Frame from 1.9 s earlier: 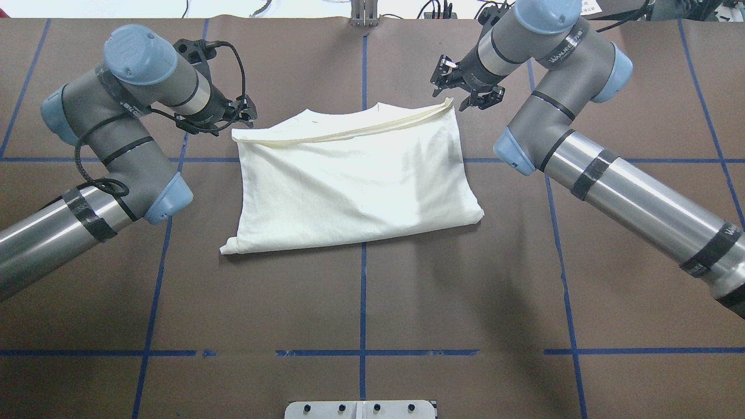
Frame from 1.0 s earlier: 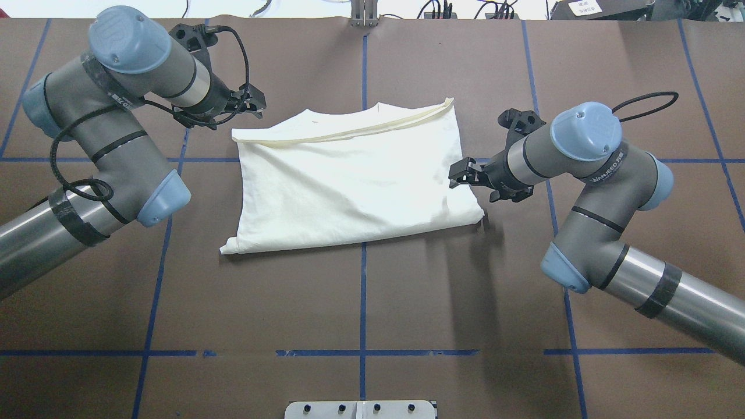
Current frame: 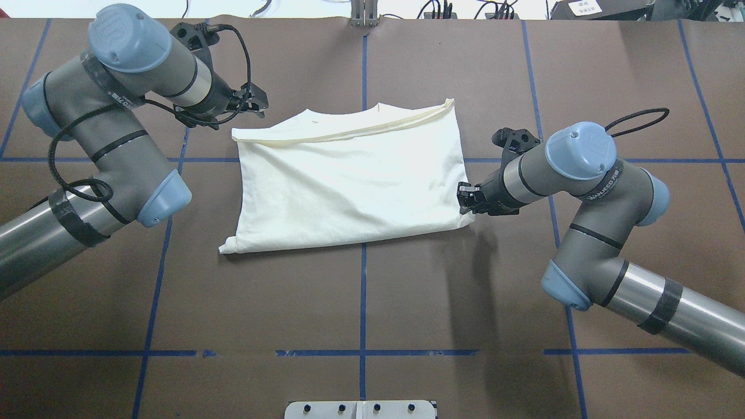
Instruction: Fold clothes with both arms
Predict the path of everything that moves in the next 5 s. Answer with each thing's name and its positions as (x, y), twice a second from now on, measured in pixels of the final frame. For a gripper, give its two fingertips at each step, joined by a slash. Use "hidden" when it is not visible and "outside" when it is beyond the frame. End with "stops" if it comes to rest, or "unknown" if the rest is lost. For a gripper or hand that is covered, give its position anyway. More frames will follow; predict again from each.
cream white T-shirt: (354, 178) (390, 219) (425, 260) (442, 279) (442, 279) (442, 279) (442, 279) (442, 279) (430, 273) (401, 242) (358, 178)
robot's left gripper: (219, 124)/(261, 114) (220, 124)/(262, 114) (223, 123)/(265, 113) (240, 149)/(282, 137) (279, 228)/(317, 210) (294, 266)/(325, 247) (297, 276)/(325, 259) (308, 269)/(310, 269) (302, 228)/(303, 227) (298, 144)/(299, 144) (298, 78)/(299, 78)
robot's right gripper: (465, 212)/(467, 213) (503, 264)/(505, 265) (511, 373)/(514, 373) (487, 344)/(514, 351) (479, 234)/(519, 253) (478, 210)/(517, 230) stops

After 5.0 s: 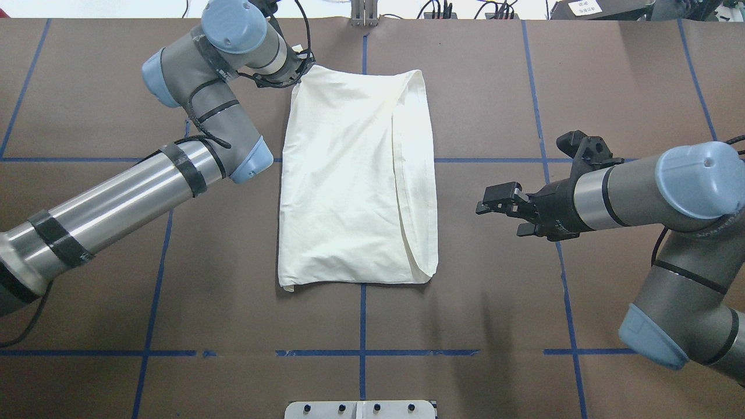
robot's left gripper: (296, 81)/(298, 80) (293, 74)/(306, 70) (268, 79)/(304, 68) (230, 107)/(269, 97) (216, 117)/(257, 107) (215, 120)/(256, 111) (216, 121)/(257, 112) (220, 125)/(261, 115) (223, 127)/(265, 117) (241, 188)/(281, 174) (268, 271)/(307, 253)
robot's right gripper: (479, 209)/(516, 230) (478, 209)/(516, 228) (466, 204)/(506, 220) (425, 194)/(468, 202) (397, 204)/(438, 207) (393, 220)/(434, 219) (400, 219)/(442, 216) (421, 204)/(462, 199) (443, 188)/(485, 184) (425, 175)/(470, 173) (420, 176)/(465, 176)

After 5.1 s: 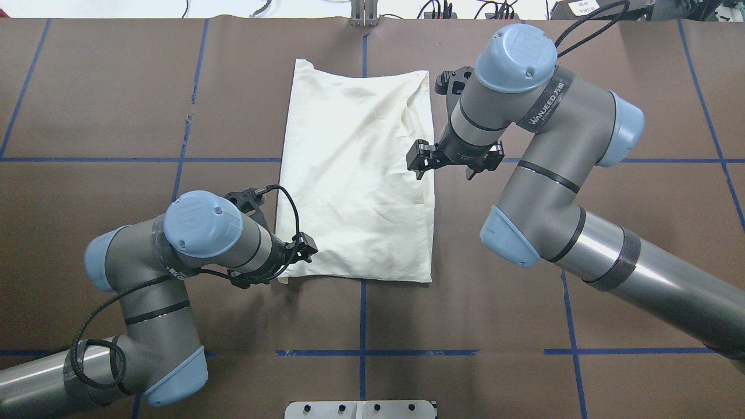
robot's left gripper: (269, 276)/(307, 257) (266, 276)/(302, 258) (267, 273)/(298, 257) (278, 271)/(294, 263) (286, 268)/(288, 266) (291, 272)/(294, 271) (295, 279)/(298, 278) stops
robot's right gripper: (420, 176)/(465, 176) (419, 176)/(465, 176) (420, 176)/(465, 176) (422, 177)/(467, 177) (422, 177)/(467, 177) (418, 186)/(463, 189) (399, 221)/(442, 236) (397, 243)/(435, 269) (395, 259)/(431, 286) (400, 262)/(435, 288) (402, 264)/(437, 291)

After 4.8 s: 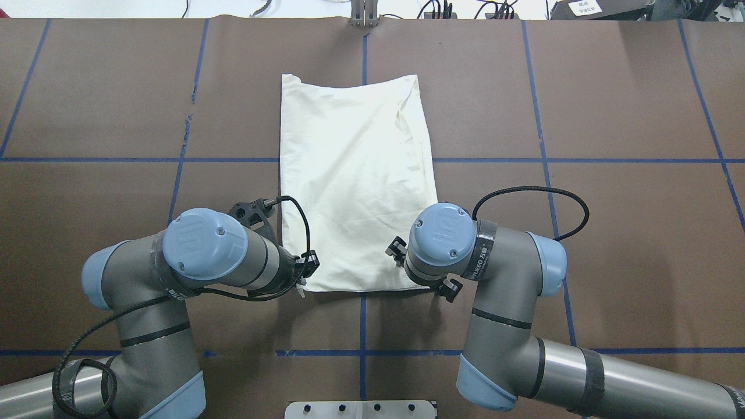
cream white T-shirt: (357, 189) (357, 189) (357, 190) (357, 201) (357, 212) (358, 224) (360, 242) (361, 224) (361, 204) (362, 191) (362, 186)
robot's left gripper: (299, 281)/(302, 279) (299, 281)/(302, 279) (299, 280)/(302, 279) (300, 281)/(303, 279) (301, 282)/(304, 280) (297, 328)/(300, 327) (301, 343)/(304, 342) (308, 265)/(312, 264) (315, 166)/(318, 164) (306, 142)/(309, 140) (302, 139)/(305, 138)
robot's right gripper: (402, 263)/(437, 290) (401, 265)/(434, 291) (404, 270)/(425, 287) (407, 275)/(408, 276) (407, 273)/(408, 274) (413, 317)/(415, 318) (407, 312)/(409, 313) (413, 226)/(415, 227) (400, 165)/(401, 166) (404, 153)/(405, 154) (408, 147)/(409, 148)

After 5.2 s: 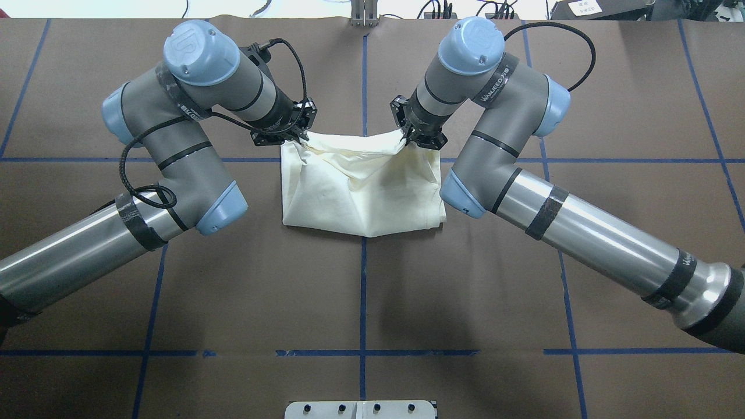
cream white T-shirt: (362, 184) (362, 179) (362, 176) (362, 176) (362, 176) (362, 176) (363, 177) (361, 181) (357, 191) (353, 199) (353, 199)
robot's left gripper: (302, 139)/(305, 137) (286, 129)/(301, 122) (272, 128)/(311, 113) (289, 160)/(325, 145) (297, 172)/(330, 159) (304, 188)/(336, 176) (310, 204)/(342, 193) (316, 241)/(348, 230) (299, 264)/(331, 251) (241, 234)/(270, 221) (115, 134)/(144, 128)
robot's right gripper: (405, 140)/(406, 141) (409, 113)/(424, 127) (415, 89)/(447, 117) (430, 76)/(466, 103) (441, 69)/(477, 96) (442, 68)/(478, 95) (442, 68)/(478, 95) (443, 66)/(479, 94) (444, 66)/(480, 93) (470, 66)/(507, 91) (561, 82)/(602, 94)

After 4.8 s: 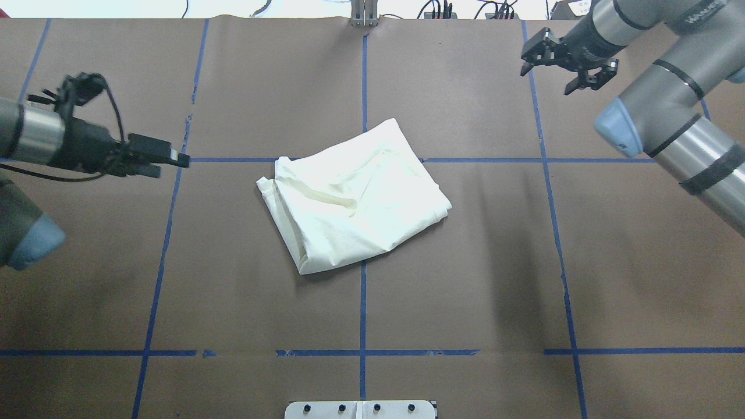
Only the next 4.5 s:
robot's left gripper: (165, 173)/(192, 163) (20, 73)/(62, 78) outside outside outside outside outside outside stops
robot's right gripper: (522, 74)/(561, 91) (638, 105)/(681, 107) outside outside outside outside outside stops

